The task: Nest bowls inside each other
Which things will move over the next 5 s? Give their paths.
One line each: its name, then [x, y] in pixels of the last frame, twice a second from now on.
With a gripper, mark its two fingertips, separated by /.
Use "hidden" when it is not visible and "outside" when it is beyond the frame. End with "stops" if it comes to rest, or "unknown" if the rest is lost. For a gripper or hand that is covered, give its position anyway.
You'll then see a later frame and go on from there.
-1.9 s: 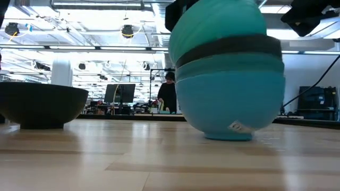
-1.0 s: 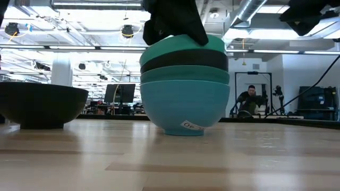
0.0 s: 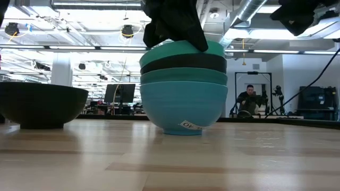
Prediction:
black bowl: [38, 105] [38, 105] [38, 105] [38, 105] [38, 105] [38, 105] [40, 105] [43, 105] [49, 100] [57, 89] [71, 76]
robot's left gripper: [198, 63]/[198, 63] [207, 59]/[214, 50] [206, 22]/[214, 10] outside outside [88, 38]/[91, 30] [72, 60]/[75, 51] [69, 86]/[75, 80] [70, 97]/[71, 96] [70, 83]/[70, 83] [85, 55]/[85, 55]
robot's right gripper: [279, 4]/[270, 18] [276, 6]/[267, 21] [276, 5]/[268, 20] outside/[260, 1] outside outside outside outside/[188, 2] outside/[188, 3] outside/[189, 3] outside/[191, 8]

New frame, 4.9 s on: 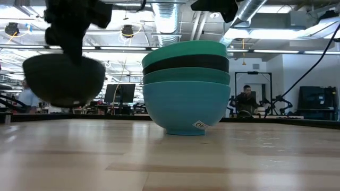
light blue bowl with label: [186, 108] [186, 108] [186, 108] [186, 108] [182, 108] [169, 107] [155, 108] [151, 107] stops
dark teal bowl: [186, 95] [186, 95] [186, 95] [186, 95] [182, 95] [169, 95] [156, 96] [151, 97] stops
black bowl: [186, 83] [186, 83] [186, 83] [186, 83] [182, 83] [169, 84] [156, 86] [151, 87] stops
mint green bowl: [185, 72] [185, 72] [185, 72] [185, 72] [181, 71] [168, 72] [155, 74] [150, 77] stops
black bowl: [64, 80] [97, 61] [130, 42] [163, 22] [167, 32] [165, 46] [153, 55] [149, 63] [151, 67] stops
robot's left gripper: [78, 65]/[78, 65] [111, 25]/[111, 25] outside outside outside [188, 23]/[188, 23] [168, 38]/[168, 38] [161, 54]/[161, 54] [163, 45]/[166, 41] outside outside
robot's right gripper: outside/[191, 8] outside/[198, 1] outside/[224, 5] outside/[259, 8] [273, 13]/[266, 25] [273, 15]/[266, 27] [272, 12]/[266, 24] [271, 9]/[265, 22] [266, 11]/[261, 24] outside/[261, 7] outside

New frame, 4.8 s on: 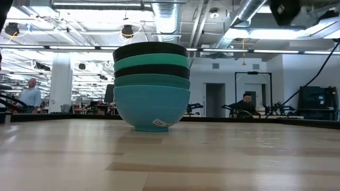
robot's left gripper: outside outside [76, 3]/outside outside outside outside outside outside outside outside outside
robot's right gripper: outside outside outside outside outside [89, 6]/[94, 16] [65, 20]/[61, 16] [32, 30]/[26, 20] outside outside outside

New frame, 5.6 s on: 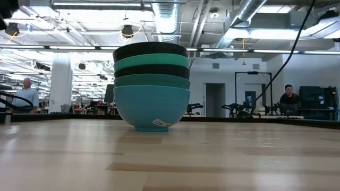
off-white bowl: hidden hidden hidden hidden hidden hidden hidden hidden [51, 9] [91, 4] [127, 1]
robot's left gripper: outside outside outside outside outside outside outside outside [61, 19]/[61, 19] [93, 9]/[93, 9] [120, 8]/[120, 8]

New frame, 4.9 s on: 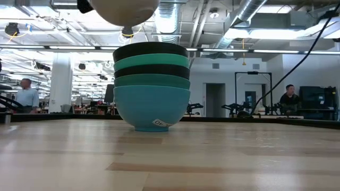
light blue bowl with label: [152, 108] [152, 108] [152, 108] [153, 108] [156, 108] [159, 108] [164, 108] [168, 108] stops
dark teal bowl: [152, 97] [152, 97] [152, 97] [154, 97] [156, 97] [160, 97] [164, 97] [168, 97] stops
black bowl: [152, 88] [152, 88] [152, 88] [154, 88] [156, 87] [160, 87] [164, 87] [168, 87] stops
mint green bowl: [151, 79] [151, 79] [151, 79] [153, 78] [156, 77] [159, 77] [163, 77] [168, 76] stops
black bowl: [151, 67] [151, 67] [151, 67] [152, 67] [155, 66] [158, 65] [162, 66] [166, 66] stops
off-white bowl: [122, 1] [138, 1] [140, 6] [143, 22] [151, 43] [157, 56] [162, 57] [166, 59] stops
robot's left gripper: [116, 9]/[116, 8] [134, 6]/[134, 6] [131, 16]/[131, 16] [139, 29]/[139, 29] [140, 45]/[140, 45] [154, 57]/[155, 56] [162, 51]/[165, 47] [172, 10]/[174, 5] outside outside outside
robot's right gripper: outside outside outside [224, 10]/[221, 20] [231, 15]/[227, 25] [232, 15]/[228, 25] [232, 15]/[228, 25] [232, 3]/[229, 15] [231, 7]/[228, 19] outside outside

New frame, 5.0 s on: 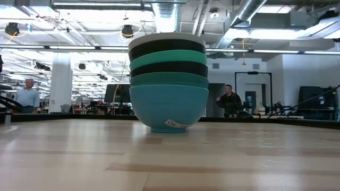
robot's left gripper: outside outside outside [71, 10]/[65, 2] [78, 42]/[73, 37] [80, 36]/[76, 31] [82, 38]/[77, 34] [84, 53]/[79, 50] [85, 48]/[81, 44] [87, 51]/[83, 48] [87, 51]/[83, 49]
robot's right gripper: outside outside outside outside outside/[260, 9] [283, 2]/[270, 16] [271, 31]/[261, 42] [259, 51]/[253, 58] [253, 62]/[249, 66] stops

